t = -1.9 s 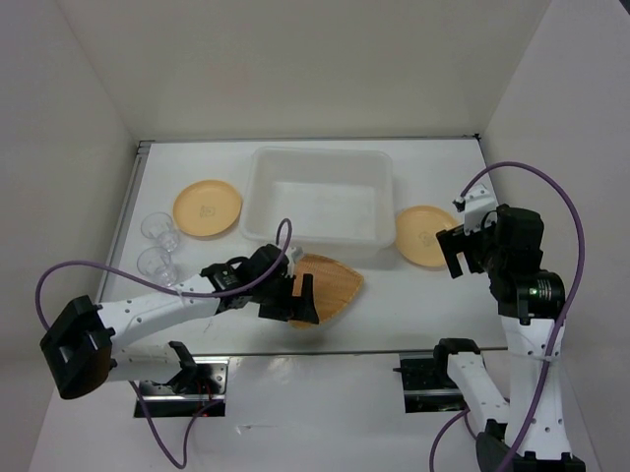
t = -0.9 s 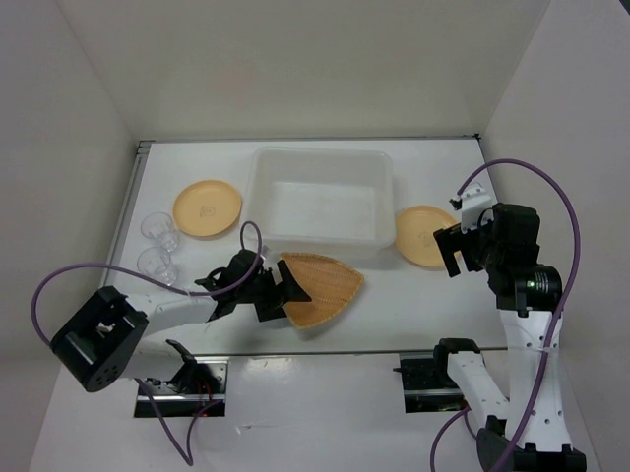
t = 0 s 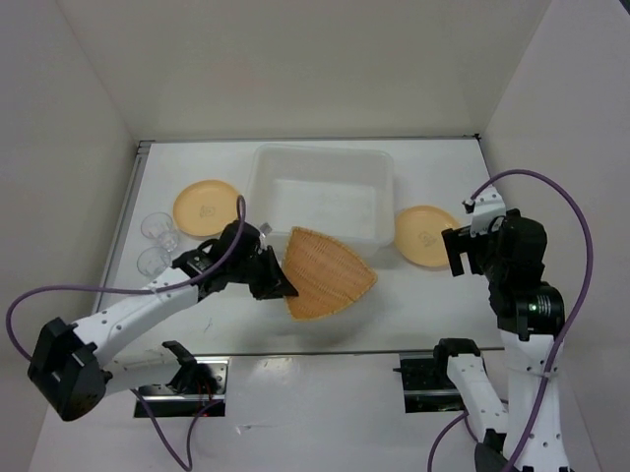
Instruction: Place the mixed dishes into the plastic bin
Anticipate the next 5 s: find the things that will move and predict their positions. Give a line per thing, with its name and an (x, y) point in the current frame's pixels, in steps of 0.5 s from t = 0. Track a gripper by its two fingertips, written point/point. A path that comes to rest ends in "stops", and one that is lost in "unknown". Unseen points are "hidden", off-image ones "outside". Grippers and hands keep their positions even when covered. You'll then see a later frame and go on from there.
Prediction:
woven fan-shaped tray: (326, 273) (332, 223) (336, 187) (344, 202) stops
round tan plate: (429, 236) (429, 236) (429, 236) (429, 236) (429, 236) (429, 236) (429, 236) (428, 235) (422, 229) (397, 216) (372, 203)
robot's left gripper: (297, 293)/(297, 293) (312, 215)/(312, 215) (324, 203)/(324, 203) (332, 221)/(332, 221) (327, 231)/(338, 212) (311, 181)/(335, 161) (253, 168)/(289, 168) (229, 179)/(267, 179) (232, 184)/(269, 181) (218, 189)/(255, 182) (204, 191)/(241, 182)
robot's right gripper: (455, 249)/(496, 237) (464, 235)/(510, 231) (465, 248)/(513, 246) (466, 246)/(513, 244) (465, 244)/(512, 242) (482, 168)/(526, 165) (442, 233)/(472, 231) (440, 233)/(464, 236) (451, 230)/(451, 230) (499, 124)/(499, 124) (380, 158)/(380, 158)

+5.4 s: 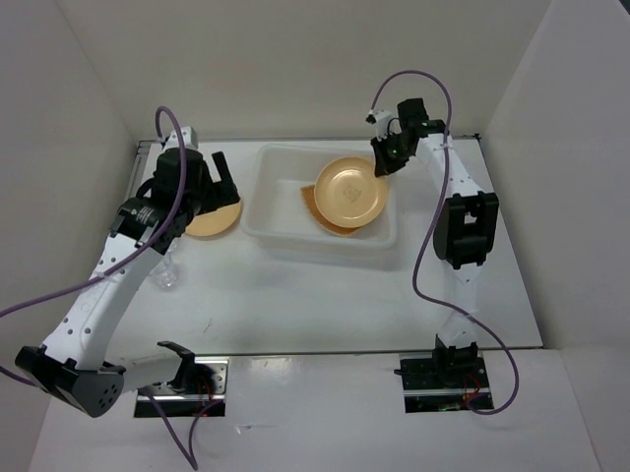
round tan plate: (207, 207) (207, 207) (207, 207) (207, 207) (204, 207) (202, 207) (202, 207) (204, 207) (219, 204) (232, 200) (232, 199)
robot's left gripper: (197, 197)/(234, 186) (197, 205)/(233, 197) (169, 161)/(203, 151) (161, 192)/(183, 175) (175, 207)/(196, 190) (170, 201)/(193, 186) (158, 193)/(182, 177) (168, 204)/(189, 188) (186, 209)/(200, 196) (199, 201)/(199, 201) (202, 203)/(217, 190)
robot's right gripper: (376, 175)/(376, 175) (359, 188)/(374, 179) (386, 172)/(414, 158) (434, 212)/(465, 207) (445, 224)/(477, 222) (443, 227)/(473, 226) (438, 235)/(468, 234) (437, 235)/(467, 234) stops

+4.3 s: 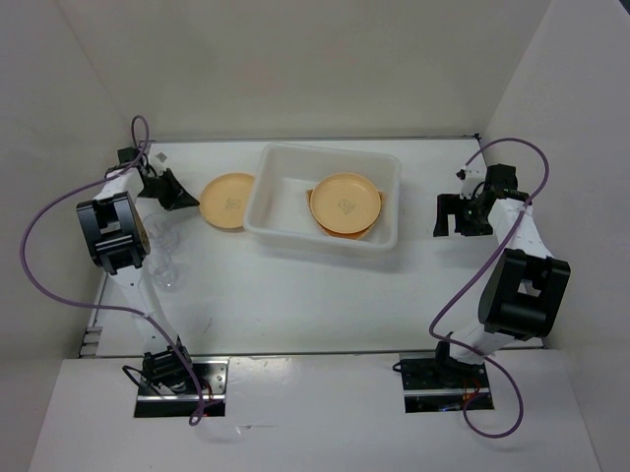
round tan plate: (232, 201) (232, 200) (232, 199) (237, 193) (207, 122) (317, 157) (348, 186) (347, 196) (342, 198) stops
robot's left gripper: (198, 203)/(198, 203) (193, 198)/(206, 184) (205, 209)/(219, 197) (214, 207)/(214, 207) (181, 155)/(181, 155) (290, 155)/(290, 155) (324, 186)/(324, 186) (315, 192)/(328, 189) (253, 131)/(282, 124) (158, 221)/(186, 203) (157, 229)/(183, 210)
robot's right gripper: (435, 234)/(464, 234) (433, 233)/(462, 234) (433, 233)/(462, 234) (433, 234)/(462, 234) (430, 242)/(458, 243) (429, 243)/(457, 244) stops

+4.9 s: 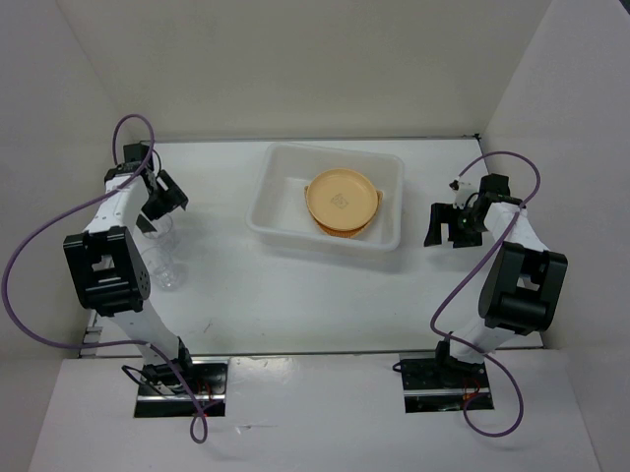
clear plastic cup: (160, 231) (158, 226) (172, 215) (215, 204) (259, 193) (282, 187) stops
clear plastic cup: (157, 266) (157, 266) (157, 266) (157, 266) (157, 266) (157, 266) (158, 267) (162, 267) (165, 267) (188, 214) (258, 190)
robot's left gripper: (156, 229)/(182, 209) (172, 226)/(176, 223) (170, 163)/(171, 163) (295, 157)/(295, 157) (291, 179)/(291, 179) (283, 179)/(299, 179) (175, 159)/(210, 147) (164, 259)/(192, 240) (177, 261)/(191, 251) (193, 210)/(193, 210) (281, 160)/(281, 160)

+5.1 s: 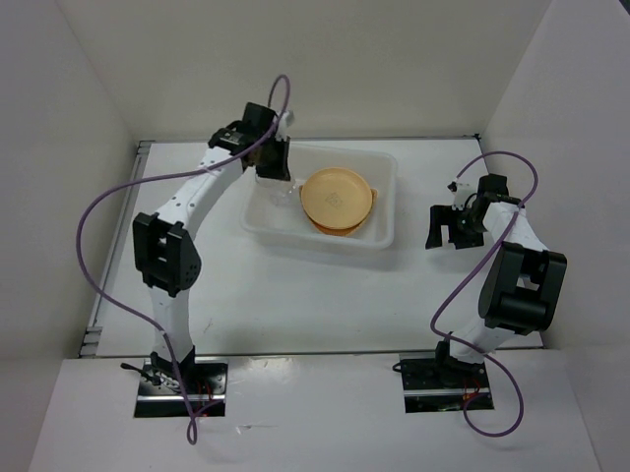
clear plastic cup: (276, 187) (274, 198) (275, 200) (274, 208) (271, 211) stops
robot's left gripper: (288, 178)/(288, 178) (286, 198)/(286, 198) (287, 200)/(287, 200) (284, 222)/(285, 222) (265, 200)/(295, 207) (214, 172)/(249, 164) (198, 223)/(230, 207) (201, 216)/(234, 204) stops
robot's right gripper: (427, 246)/(455, 247) (427, 246)/(455, 247) (427, 246)/(455, 247) (427, 246)/(455, 247) (414, 186)/(440, 175) (318, 201)/(332, 180) (293, 188)/(307, 164) (279, 202)/(292, 179) (278, 196)/(292, 173) (279, 192)/(291, 175) (286, 190)/(292, 183)

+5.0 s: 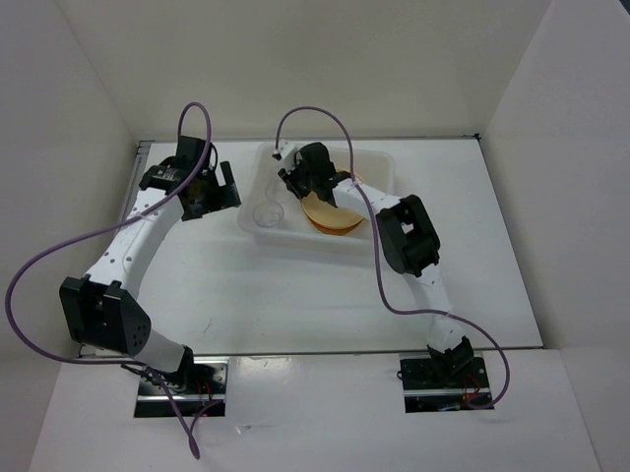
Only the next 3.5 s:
clear plastic cup: (279, 186) (279, 179) (283, 173) (286, 182) stops
robot's left gripper: (203, 214)/(236, 204) (204, 215)/(237, 205) (207, 217)/(239, 206) (210, 217)/(242, 206) (209, 217)/(242, 207) (203, 218)/(236, 209) (196, 221)/(230, 212) (184, 224)/(219, 216)
robot's right gripper: (287, 189)/(292, 183) (290, 174)/(291, 173) (298, 168)/(299, 167) (301, 175)/(301, 175) (297, 180)/(298, 178) (288, 180)/(291, 171) (281, 161)/(299, 135) (315, 155)/(340, 128)

